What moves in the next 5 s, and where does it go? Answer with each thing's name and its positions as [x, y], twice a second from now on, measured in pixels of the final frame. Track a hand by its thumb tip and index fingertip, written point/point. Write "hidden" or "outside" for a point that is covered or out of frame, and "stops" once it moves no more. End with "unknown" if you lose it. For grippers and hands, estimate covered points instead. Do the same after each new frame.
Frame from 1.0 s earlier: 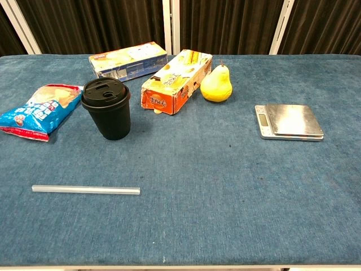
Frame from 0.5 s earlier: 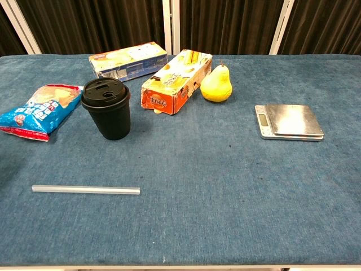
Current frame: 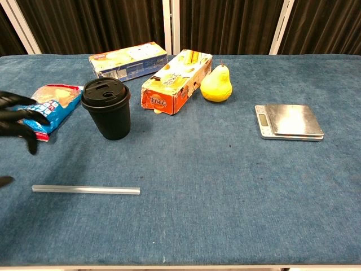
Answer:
translucent plastic straw: [86, 190] [86, 190] [86, 190] [85, 188] [42, 139] [25, 10] [86, 16] [91, 30] [94, 41] [97, 51] [103, 89]
white and black robot hand: [12, 180]/[33, 152] [72, 198]/[91, 173] [95, 198]/[106, 180] [98, 195]/[102, 186] [60, 139]/[64, 127] outside [81, 0]/[89, 0] [91, 15]/[102, 14] [93, 26]/[103, 23] [91, 42]/[104, 33] [75, 35]/[86, 14]

